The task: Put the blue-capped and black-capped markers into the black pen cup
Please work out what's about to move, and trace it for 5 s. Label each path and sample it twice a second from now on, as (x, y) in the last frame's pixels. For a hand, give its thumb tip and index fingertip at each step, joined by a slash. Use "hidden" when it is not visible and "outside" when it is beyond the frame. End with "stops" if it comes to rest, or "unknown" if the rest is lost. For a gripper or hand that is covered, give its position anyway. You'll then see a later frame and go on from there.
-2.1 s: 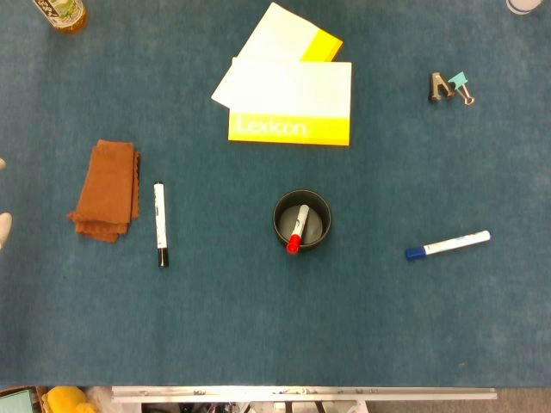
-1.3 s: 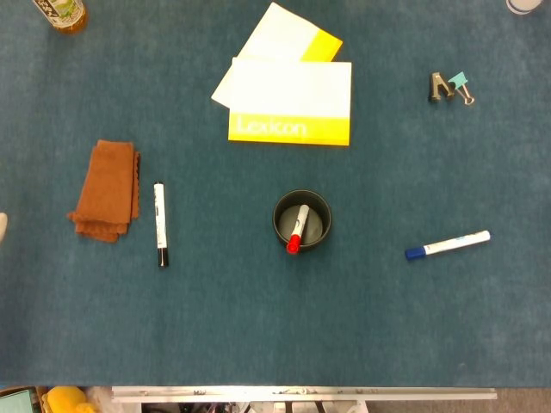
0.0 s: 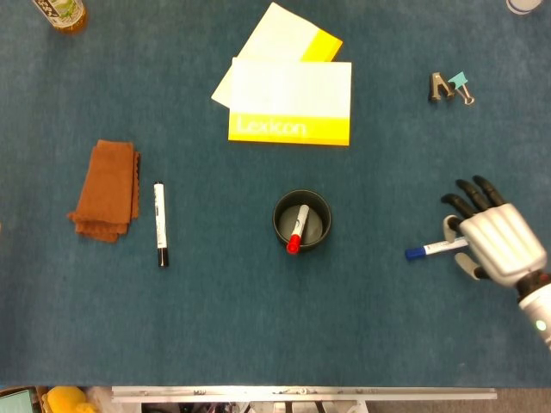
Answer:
blue-capped marker: (448, 245) (448, 245) (448, 245) (447, 243) (425, 222) (382, 199) (313, 204) (286, 215) (293, 226) stops
left robot hand: outside outside outside outside outside outside outside outside (12, 226)/(16, 178) (62, 234)/(85, 200) (114, 249)/(141, 228)
right robot hand: (458, 256)/(450, 239) (440, 256)/(432, 242) (434, 256)/(427, 243) (431, 256)/(425, 245) (411, 236)/(406, 224) (371, 210)/(367, 194) (306, 214)/(301, 199) (282, 218)/(271, 193) (318, 193)/(294, 129) (434, 143)/(418, 77) (482, 151)/(472, 85)

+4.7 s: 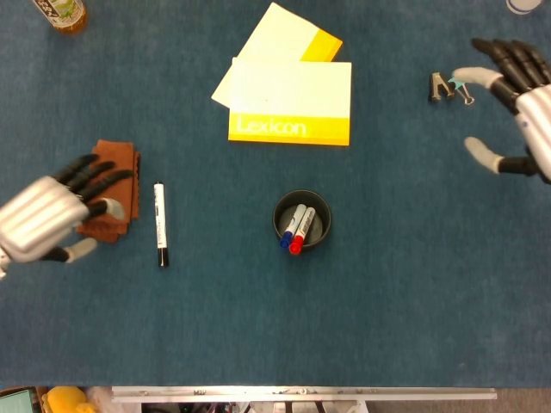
black-capped marker: (161, 224) (161, 224) (161, 224) (161, 224) (161, 224) (161, 224) (159, 225) (155, 228) (157, 231) (182, 230) (226, 219)
left robot hand: (94, 243)/(121, 215) (128, 253)/(155, 236) (154, 259)/(181, 250) (157, 256)/(183, 247) (151, 253)/(175, 243) (149, 252)/(173, 242) (150, 253)/(169, 244) (154, 257)/(166, 250) (160, 258)/(171, 249) (185, 254)/(195, 242) (227, 239)/(238, 225)
right robot hand: (467, 141)/(455, 74) (492, 157)/(483, 93) (508, 165)/(502, 103) (511, 161)/(506, 100) (513, 157)/(510, 97) (518, 156)/(515, 95) (523, 154)/(520, 93) (529, 153)/(527, 92) (533, 151)/(533, 90) (532, 154)/(530, 92) (529, 157)/(527, 96)

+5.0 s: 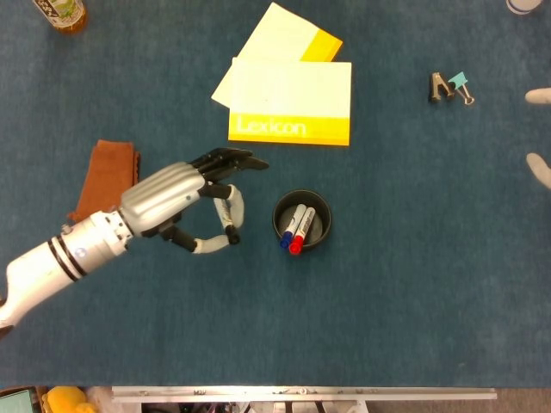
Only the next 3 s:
black-capped marker: (226, 219) (267, 213) (290, 212) (309, 213) (313, 219) stops
left robot hand: (227, 239)/(238, 225) (269, 225)/(276, 210) (293, 222)/(301, 207) (303, 216)/(316, 191) (242, 202)/(266, 137) (112, 186)/(123, 127) (8, 202)/(0, 143)
right robot hand: (529, 157)/(527, 96) (528, 155)/(525, 96) (534, 154)/(532, 95) (541, 154)/(540, 94) (549, 156)/(549, 96) outside outside

